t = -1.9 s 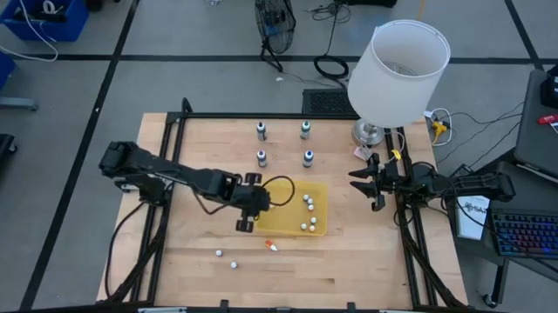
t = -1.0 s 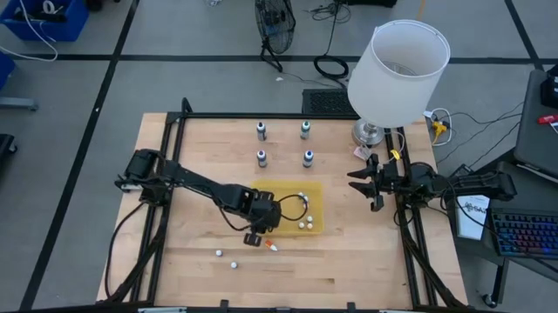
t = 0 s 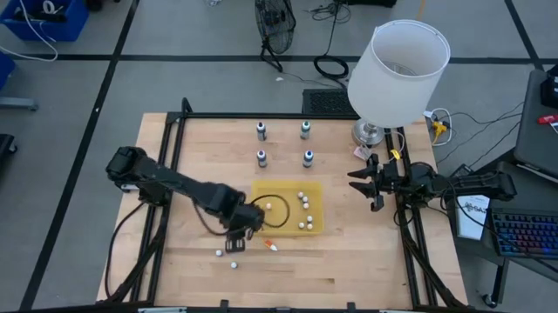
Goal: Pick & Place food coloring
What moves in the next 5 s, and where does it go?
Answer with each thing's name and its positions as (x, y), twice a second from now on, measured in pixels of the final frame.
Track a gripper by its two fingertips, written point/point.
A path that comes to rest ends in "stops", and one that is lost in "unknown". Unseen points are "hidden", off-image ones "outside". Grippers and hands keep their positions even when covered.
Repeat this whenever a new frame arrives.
robot's left gripper: (241, 227)/(242, 234) (220, 233)/(226, 243) (221, 244)/(229, 257) (219, 250)/(225, 260) (219, 252)/(223, 260) stops

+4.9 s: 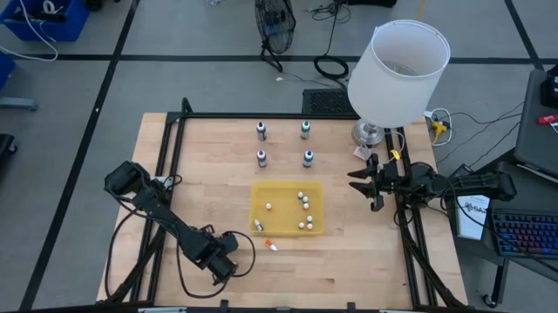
robot's left gripper: (218, 252)/(221, 258) (220, 250)/(221, 254) (252, 203)/(252, 207) (260, 188)/(260, 192) (261, 195)/(261, 199) (261, 197)/(262, 202) (263, 195)/(263, 201) (253, 212)/(253, 219) (242, 250)/(240, 258) (237, 255)/(236, 267) (236, 265)/(235, 275)

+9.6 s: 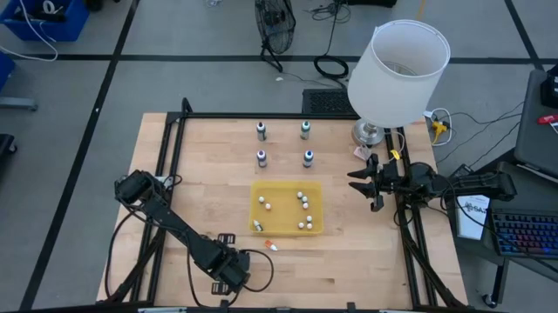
robot's left gripper: (230, 261)/(229, 271) (230, 262)/(229, 270) (236, 265)/(235, 269) (256, 230)/(255, 233) (258, 209)/(258, 213) (257, 211)/(256, 214) (258, 208)/(256, 218) (270, 209)/(268, 220) (256, 222)/(252, 235) (232, 203)/(229, 214) (231, 203)/(228, 216)
robot's right gripper: (348, 182)/(347, 175) (348, 182)/(347, 175) (348, 182)/(347, 175) (348, 182)/(347, 175) (348, 182)/(347, 175) (348, 182)/(347, 175) (348, 182)/(347, 175) (348, 182)/(347, 175) (350, 180)/(349, 174) (357, 180)/(354, 175) (294, 231)/(293, 222)

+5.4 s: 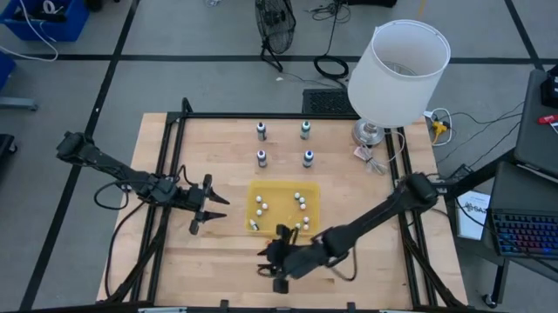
yellow plastic tray: (282, 208) (283, 207) (283, 201) stops
orange food coloring bottle: hidden (271, 245) (271, 245) (271, 245) (271, 245) (271, 245) (269, 252) (268, 246) (270, 223) (268, 215) (265, 214)
robot's left gripper: (231, 204)/(228, 215) (231, 205)/(228, 215) (231, 204)/(228, 215) (231, 204)/(228, 215) (231, 204)/(228, 215) (231, 205)/(228, 215) (231, 204)/(228, 215) (236, 204)/(234, 213) (259, 208)/(259, 218) stops
robot's right gripper: (257, 263)/(258, 254) (271, 256)/(275, 249) (274, 247)/(278, 241) (270, 250)/(273, 243) (271, 249)/(272, 241) (270, 248)/(272, 241) (271, 254)/(271, 251) (270, 244)/(270, 242) (270, 220)/(270, 218) (269, 210)/(269, 208) (264, 213)/(264, 210)

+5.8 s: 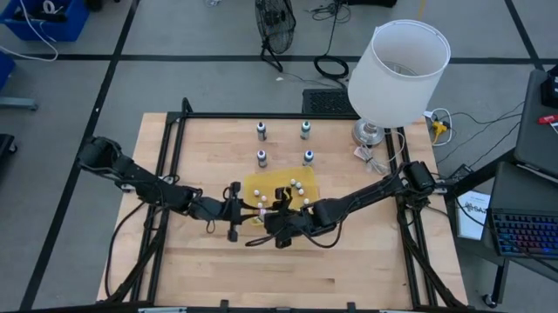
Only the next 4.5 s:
orange food coloring bottle: (262, 213) (260, 209) (252, 203) (253, 201) (253, 201) (253, 201) (253, 201) (254, 202) hidden hidden
robot's left gripper: (261, 210)/(261, 213) (261, 206)/(261, 210) (254, 202)/(254, 205) (255, 200)/(255, 203) (255, 200)/(255, 203) (255, 200)/(255, 203) (255, 200)/(255, 203) (255, 201)/(255, 204) (255, 197)/(255, 206) (255, 191)/(255, 207)
robot's right gripper: (265, 216)/(265, 209) (274, 205)/(275, 197) (270, 206)/(271, 197) (260, 204)/(261, 195) (257, 201)/(257, 192) (256, 201)/(256, 192) (253, 205)/(253, 196) (254, 202)/(254, 196) (258, 204)/(258, 201) (279, 202)/(278, 199)

